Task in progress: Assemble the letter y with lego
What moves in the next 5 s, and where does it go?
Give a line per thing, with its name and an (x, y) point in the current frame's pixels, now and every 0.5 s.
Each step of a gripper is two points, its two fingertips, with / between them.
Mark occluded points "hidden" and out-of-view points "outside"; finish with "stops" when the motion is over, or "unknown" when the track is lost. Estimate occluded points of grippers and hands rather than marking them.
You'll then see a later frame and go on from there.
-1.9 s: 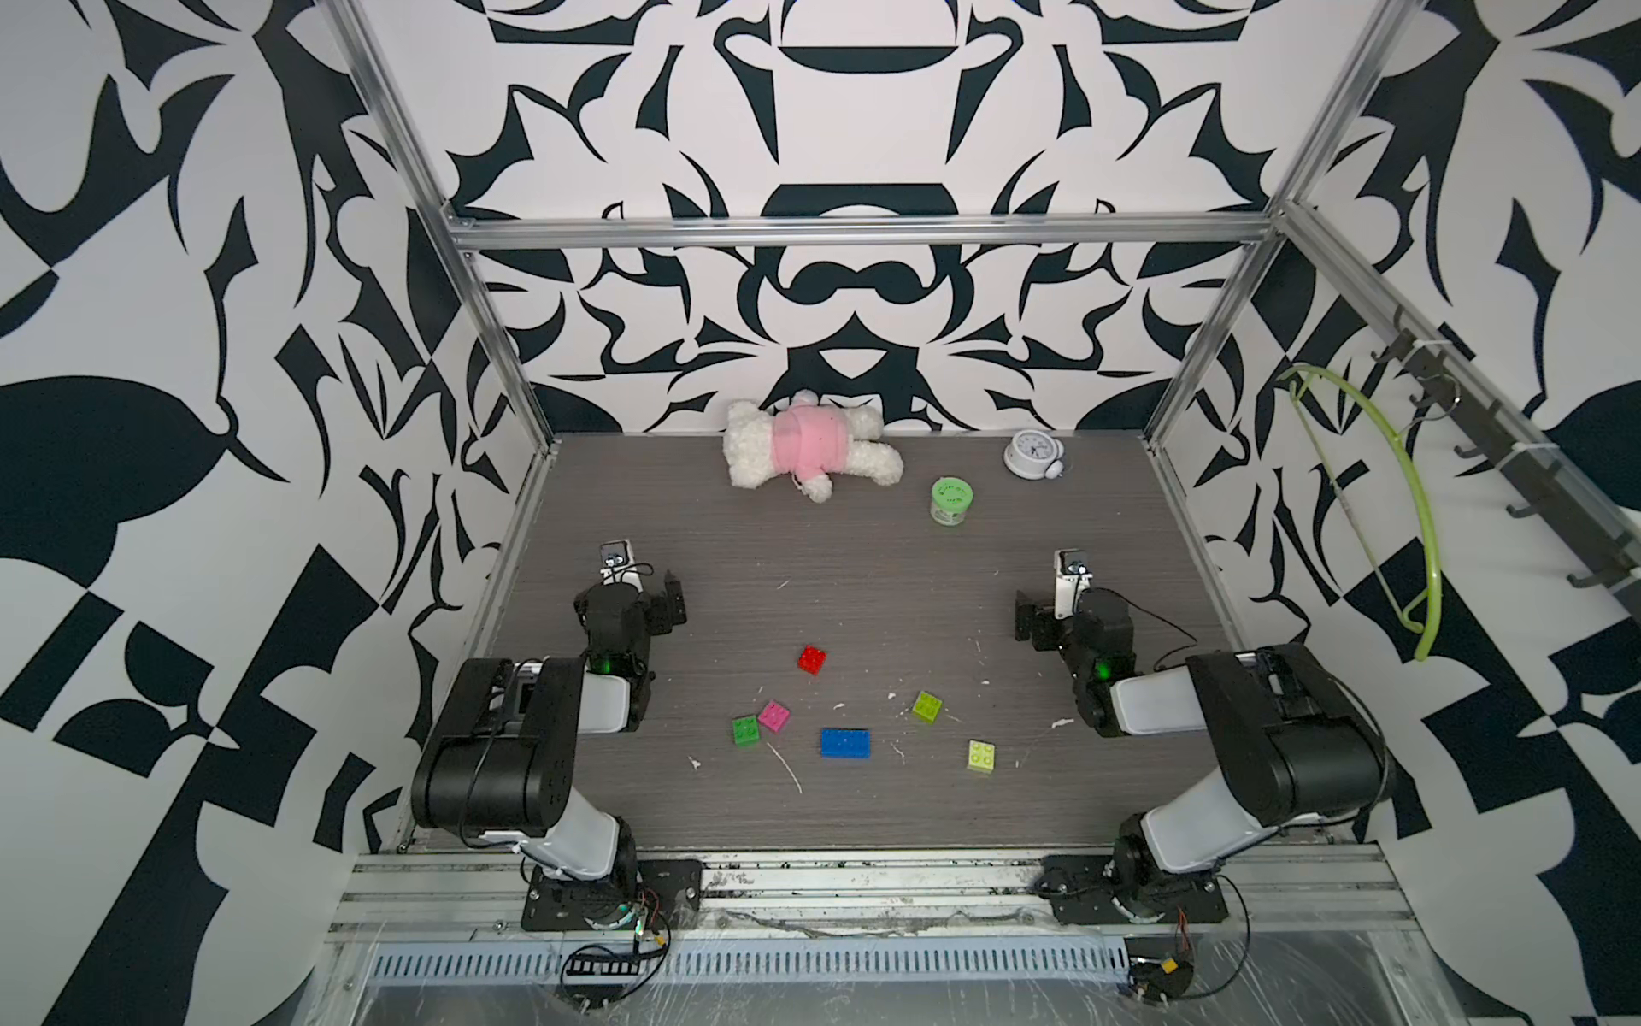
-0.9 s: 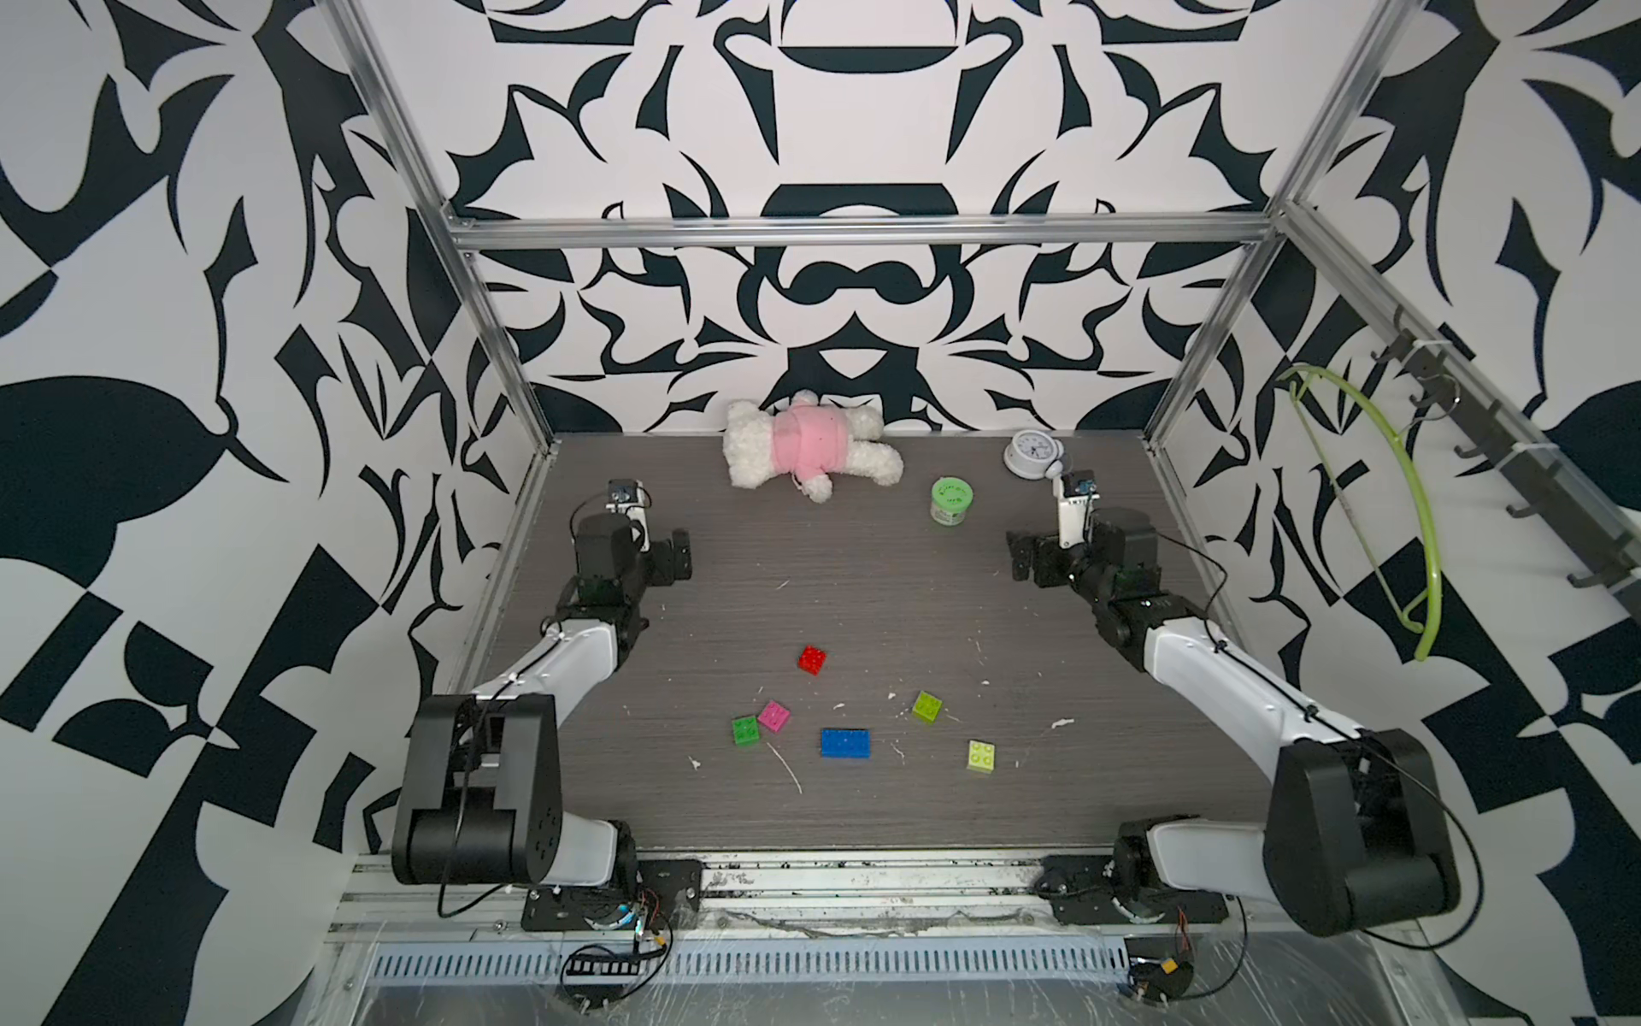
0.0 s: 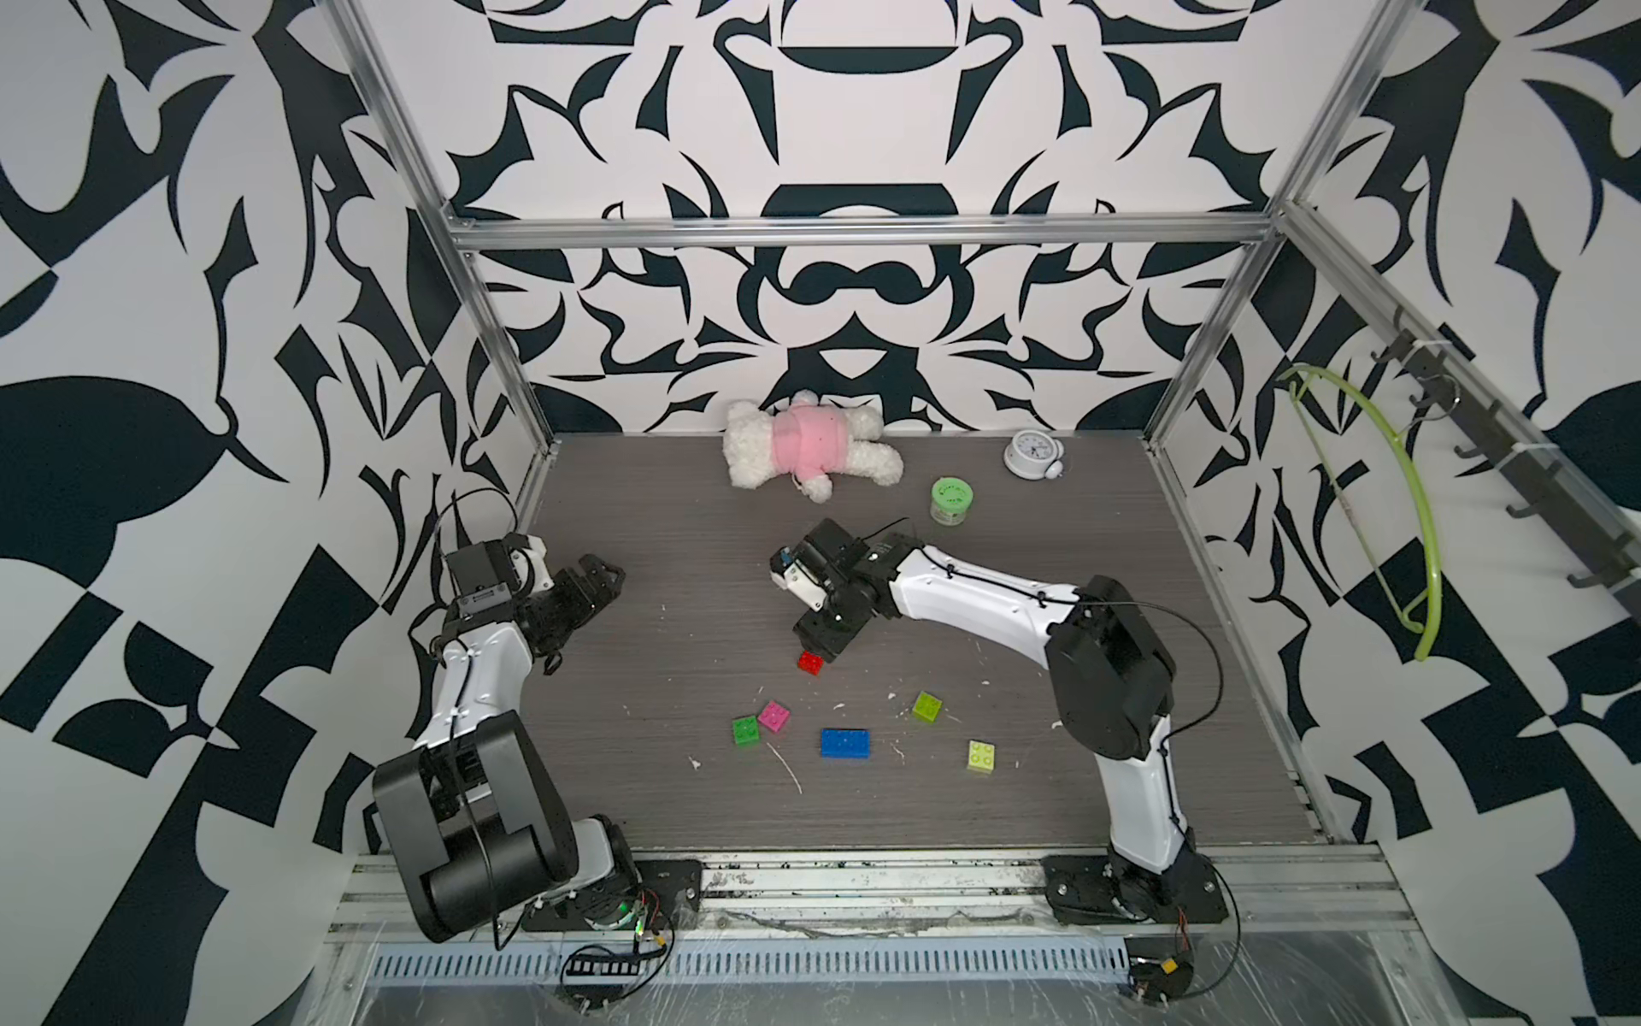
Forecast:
red square lego brick: (810, 659) hidden hidden hidden (804, 616) stops
left gripper: (623, 577)/(597, 557) (623, 577)/(597, 557) (624, 579)/(599, 558) (626, 580)/(600, 559) (627, 581)/(602, 561) (651, 584)/(623, 563) (667, 585)/(636, 564) stops
right gripper: (805, 652)/(823, 634) (803, 664)/(819, 646) (804, 660)/(815, 642) (805, 643)/(810, 623) (813, 633)/(815, 607) (899, 686)/(910, 659) (987, 759)/(996, 731) (987, 766)/(993, 742) (978, 763)/(984, 743) (961, 740)/(970, 719) (940, 711)/(952, 691)

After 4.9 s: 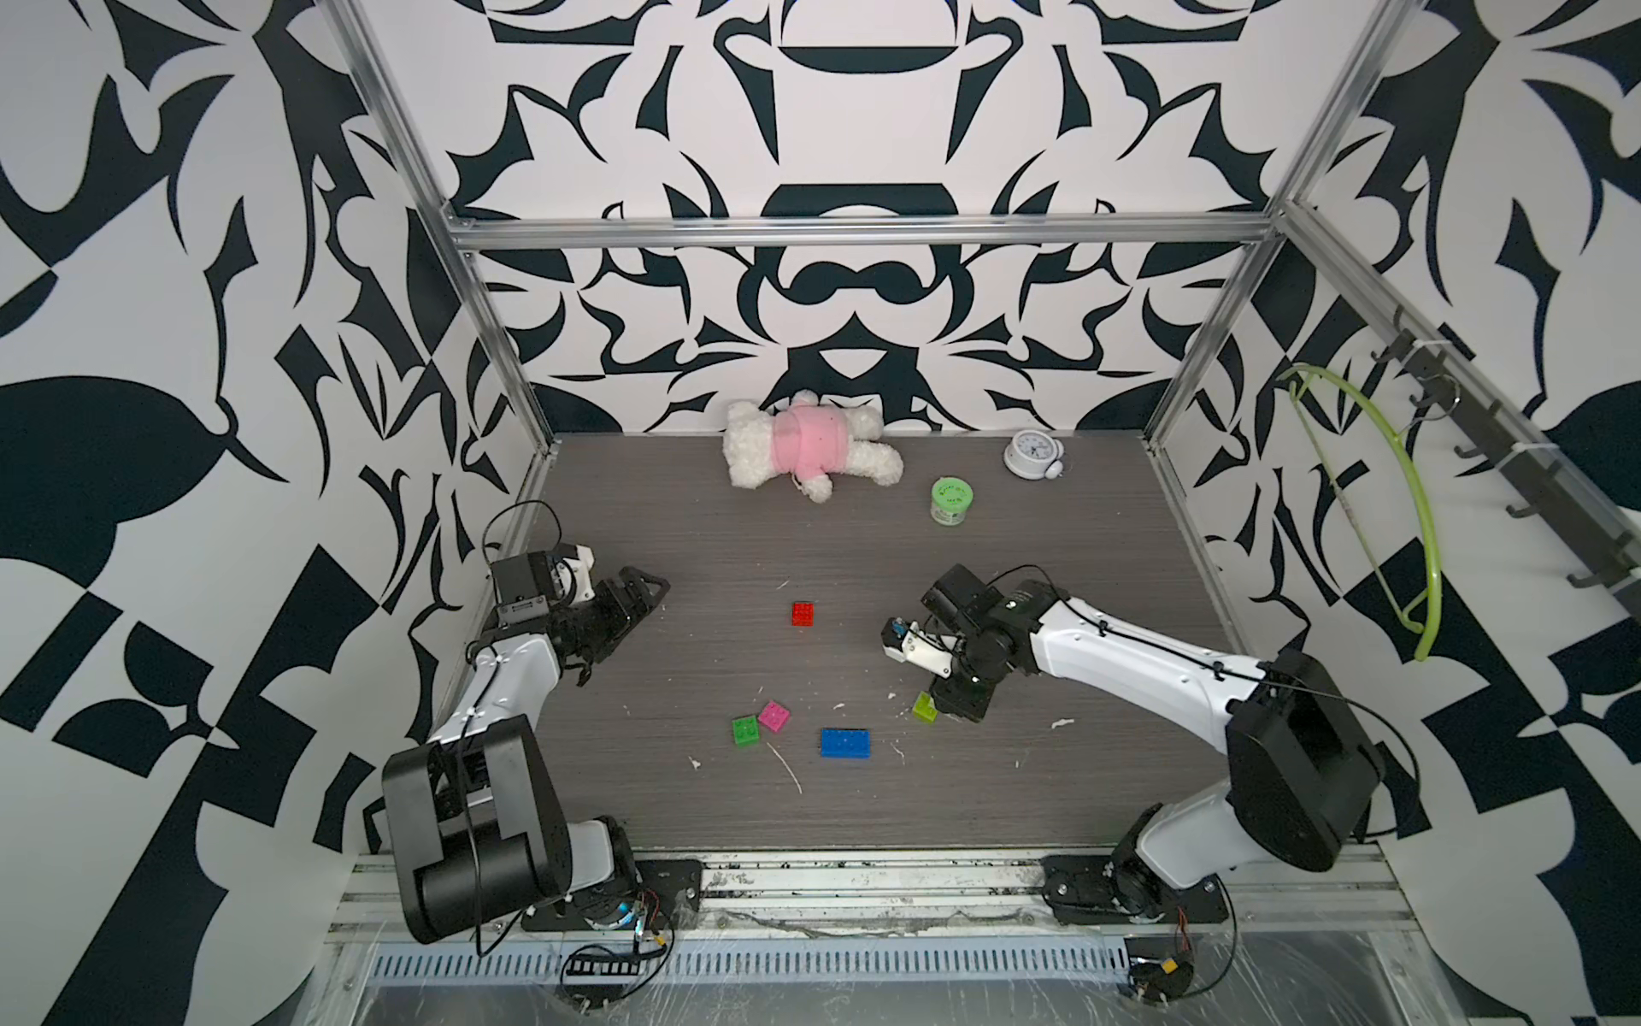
lime green square lego brick: (926, 705) (926, 705) (926, 705) (926, 705) hidden hidden hidden (919, 702) (909, 696) (885, 679) (885, 677)
right gripper: (941, 711)/(954, 690) (935, 713)/(948, 695) (931, 713)/(943, 695) (927, 713)/(940, 695) (921, 712)/(934, 694) (916, 711)/(929, 693) (915, 709)/(928, 691) (918, 705)/(931, 687) (905, 699)/(917, 680) (885, 681)/(893, 661) (887, 677)/(895, 659)

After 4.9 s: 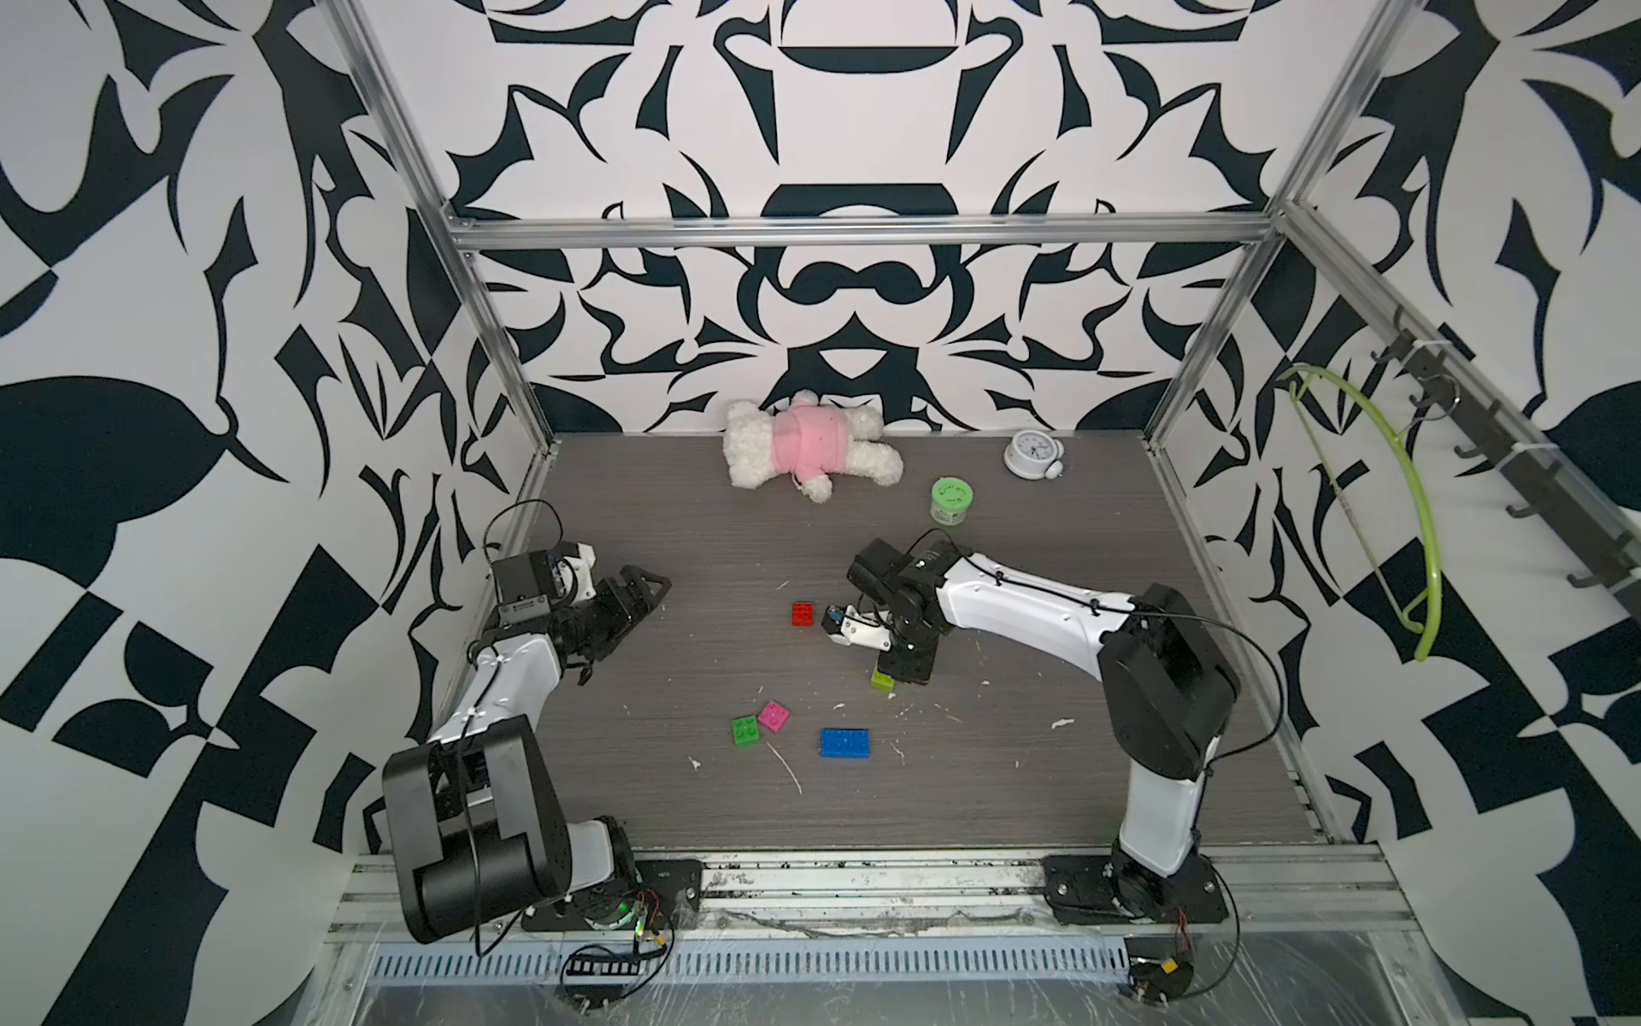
pale lime square lego brick: hidden hidden hidden hidden hidden hidden (890, 669) (889, 669) (887, 669) (885, 667) (865, 641)
lime green square lego brick: (885, 677) (885, 677) (885, 677) (885, 677) (884, 676) (881, 674) (879, 672) (879, 672) (877, 672) (876, 669) (857, 644)
left gripper: (669, 587)/(639, 567) (669, 587)/(639, 567) (669, 587)/(639, 567) (669, 587)/(639, 567) (673, 586)/(642, 567) (709, 582)/(678, 563) (769, 581)/(739, 558) (774, 592)/(747, 570) (775, 596)/(749, 575) stops
right gripper: (887, 677)/(895, 659) (887, 677)/(895, 659) (886, 679)/(893, 659) (884, 680)/(891, 659) (881, 679)/(889, 658) (890, 679)/(899, 657) (903, 682)/(916, 657) (887, 682)/(899, 658) (882, 682)/(892, 659) (881, 680)/(891, 657) (863, 654)/(869, 631)

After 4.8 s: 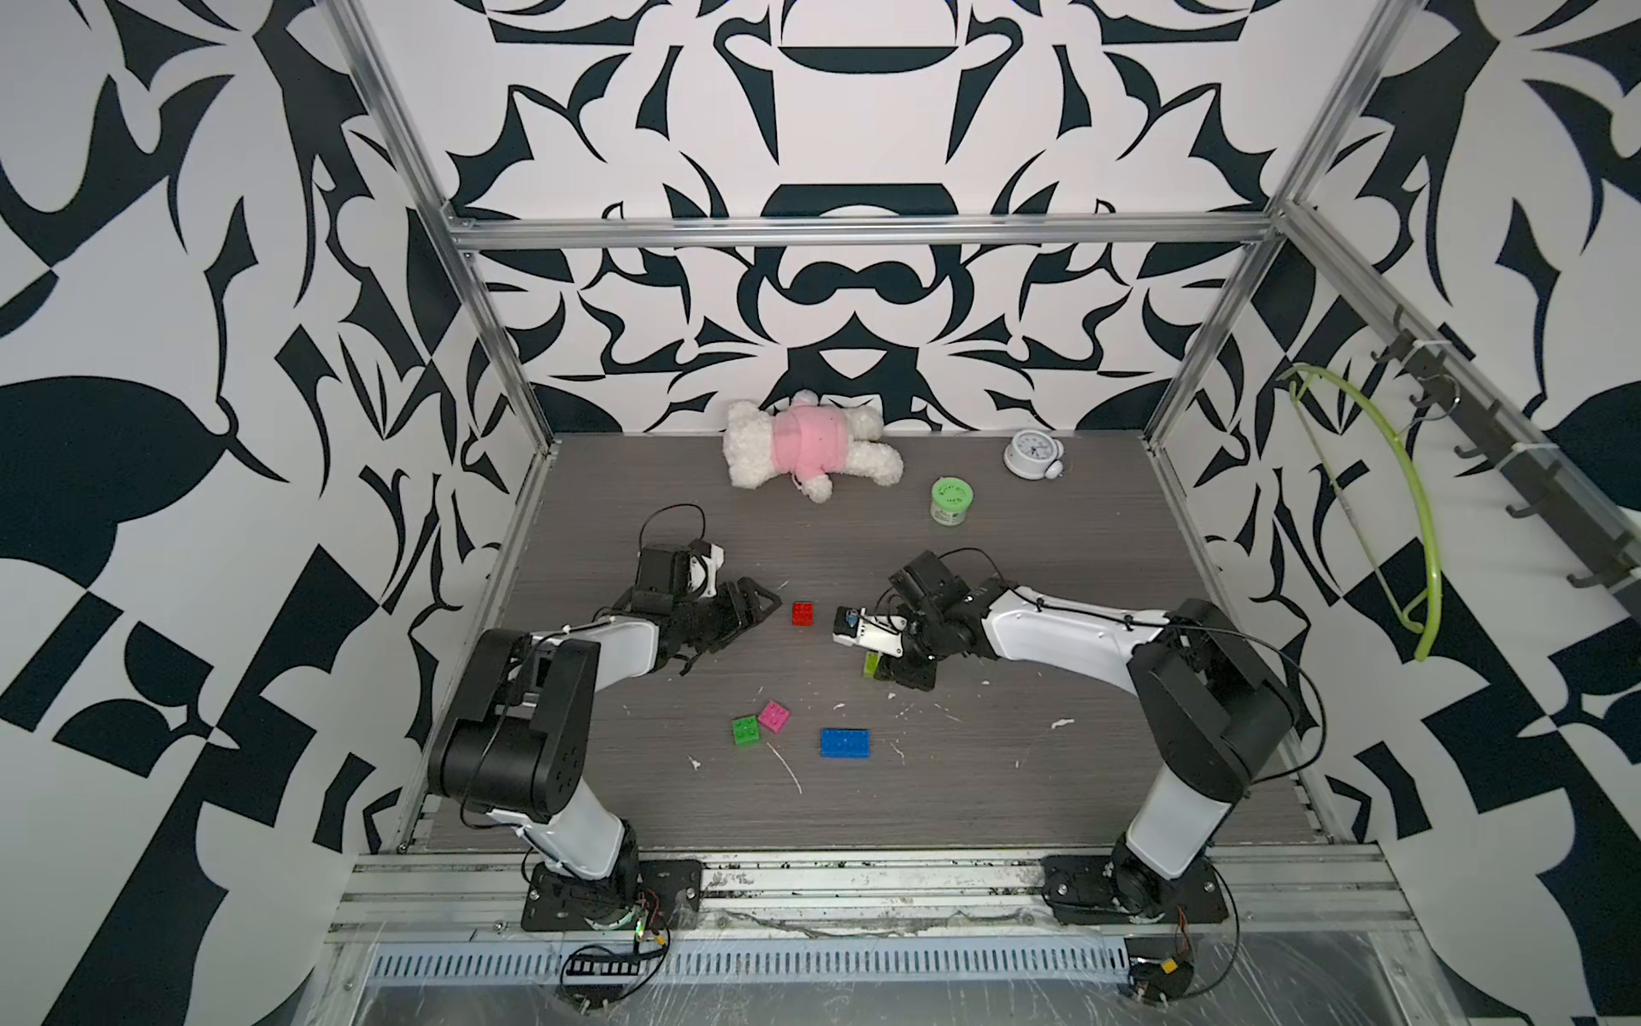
pale lime square lego brick: (882, 662) (831, 600) (823, 603) stops
lime green square lego brick: (874, 664) (823, 603) (815, 605) stops
left gripper: (779, 603)/(754, 580) (785, 605)/(759, 585) (787, 603)/(764, 582) (789, 601)/(769, 582) (792, 600)/(774, 582) (795, 600)/(777, 582) stops
right gripper: (879, 675)/(887, 652) (831, 613)/(833, 590) (823, 615)/(825, 593) stops

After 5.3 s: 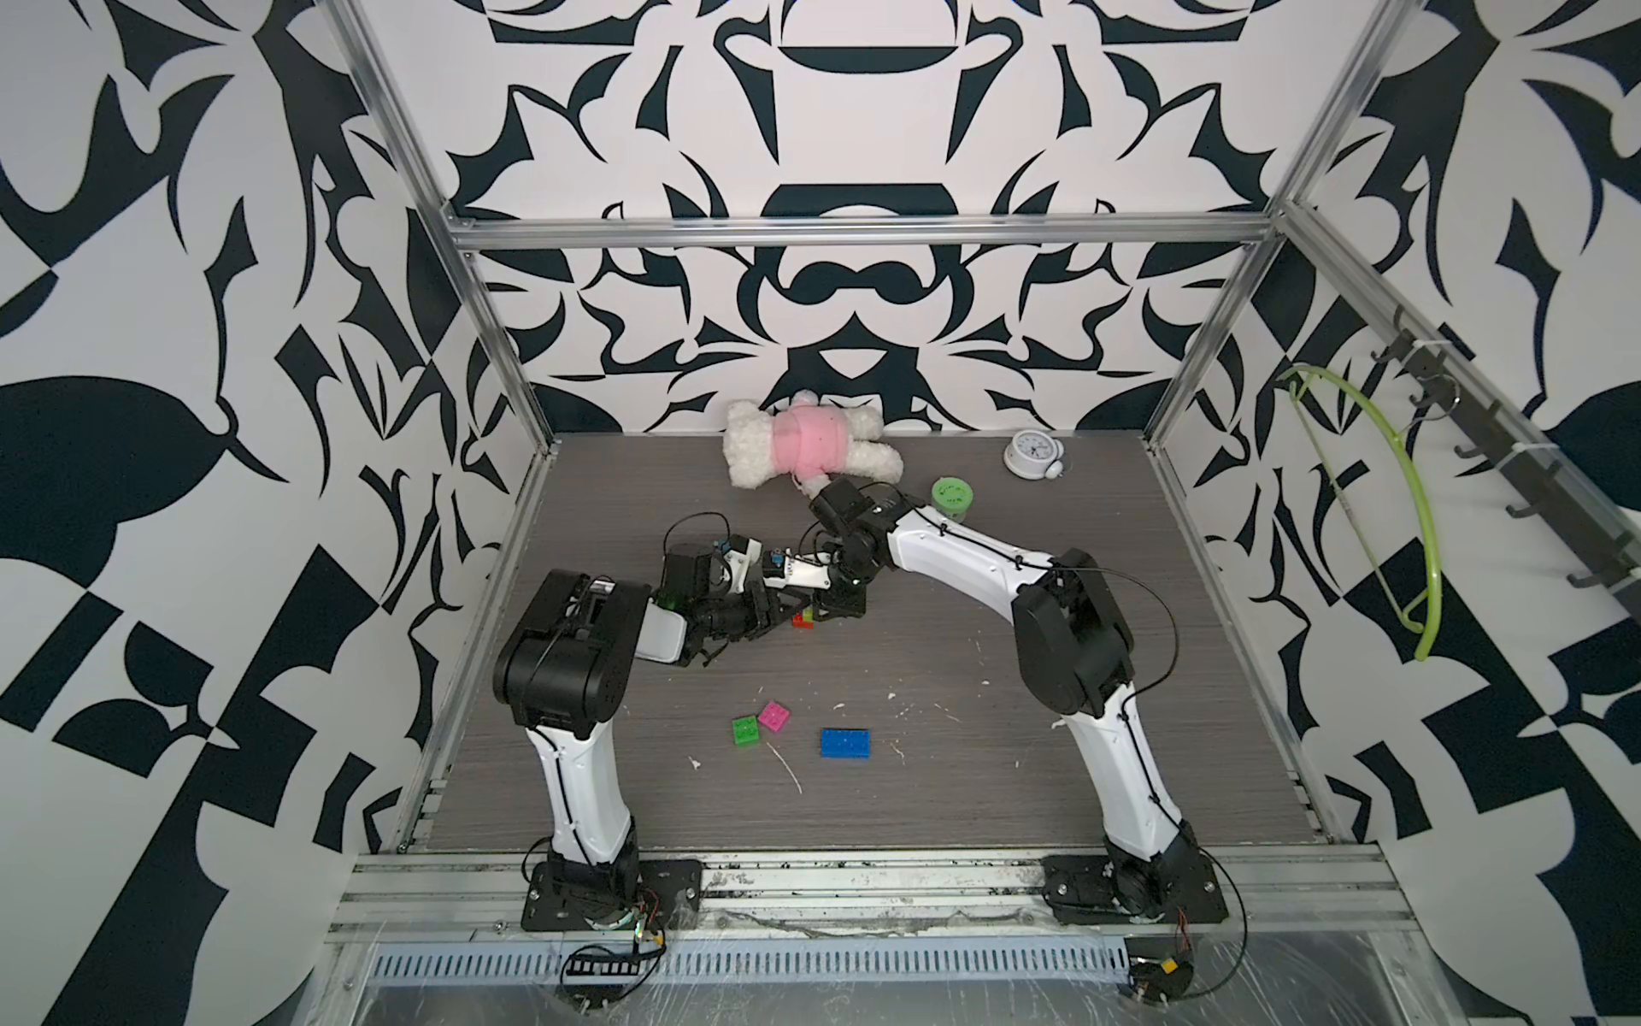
right gripper: (818, 613)/(820, 593) (818, 613)/(820, 593) (818, 613)/(820, 593) (817, 614)/(819, 594) (815, 616)/(818, 595) (816, 618)/(818, 596) (821, 623)/(826, 598) (839, 606)/(852, 586) (850, 640)/(868, 620) (844, 699)/(860, 679) (838, 748)/(852, 726)

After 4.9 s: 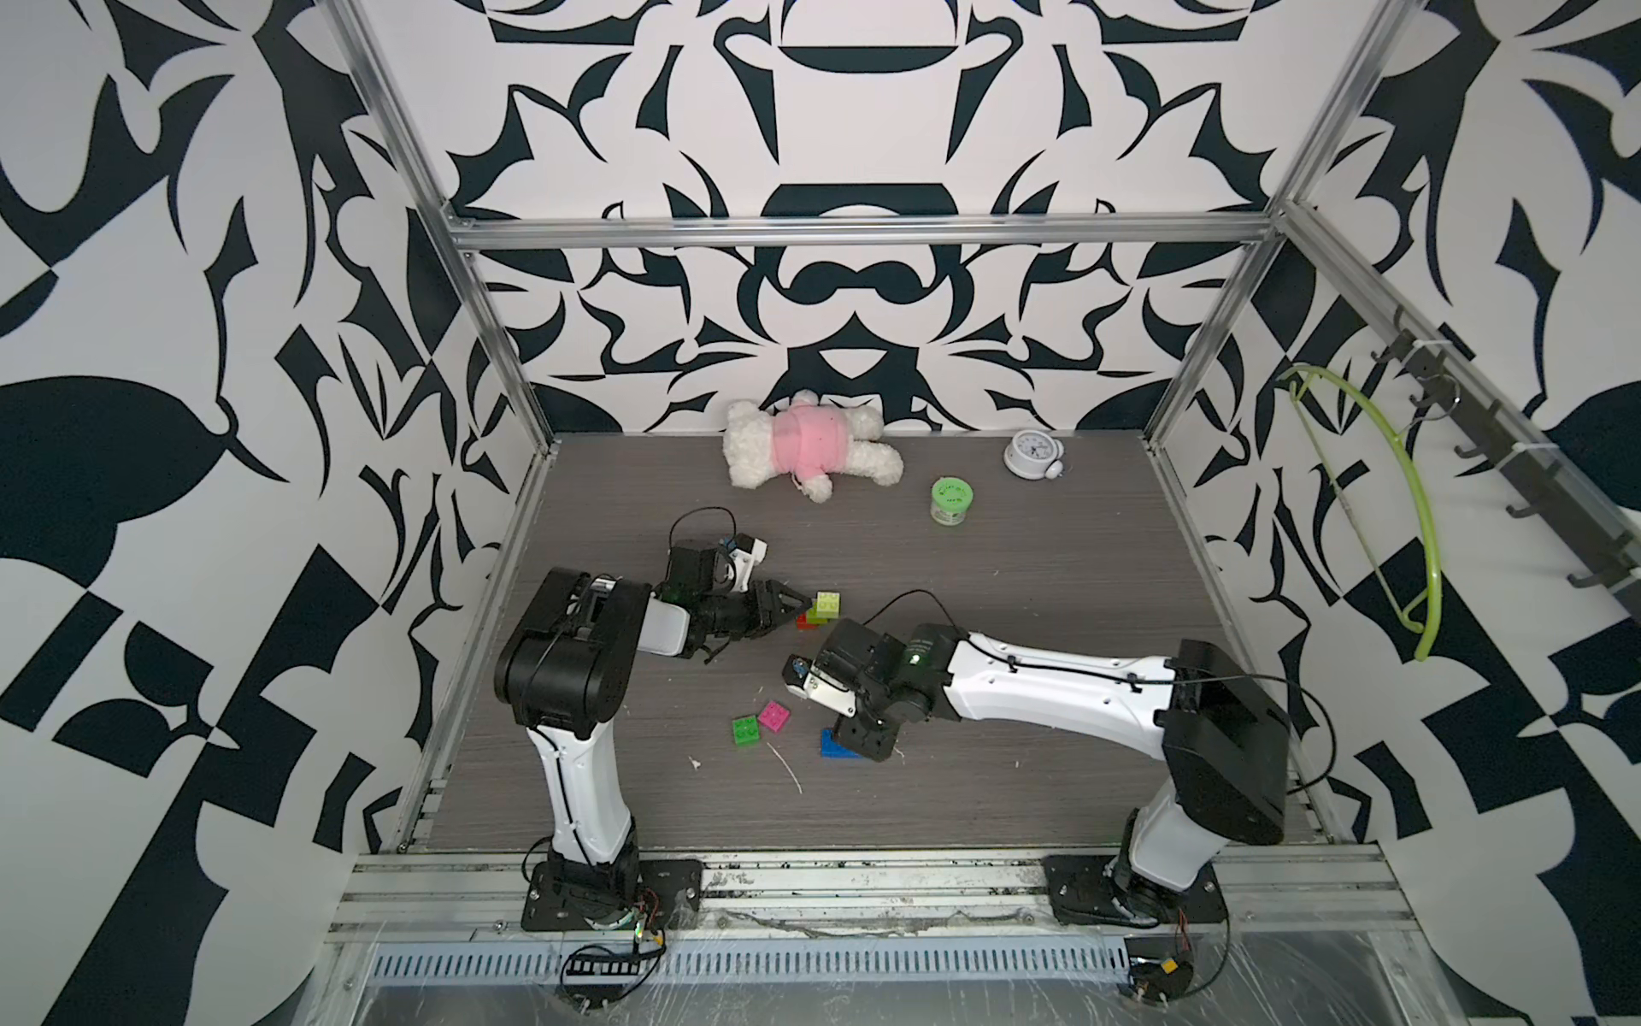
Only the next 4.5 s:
blue rectangular lego brick: (844, 744) hidden hidden (882, 695) (907, 691) (931, 687) (941, 685) hidden hidden hidden
right gripper: (838, 746)/(854, 726) (836, 757)/(844, 728) (836, 754)/(844, 731) (874, 708)/(882, 682) (895, 702)/(900, 676) (915, 695)/(918, 669) (831, 713)/(826, 687) (780, 727)/(776, 701) (772, 734)/(771, 708) (769, 738)/(769, 712)

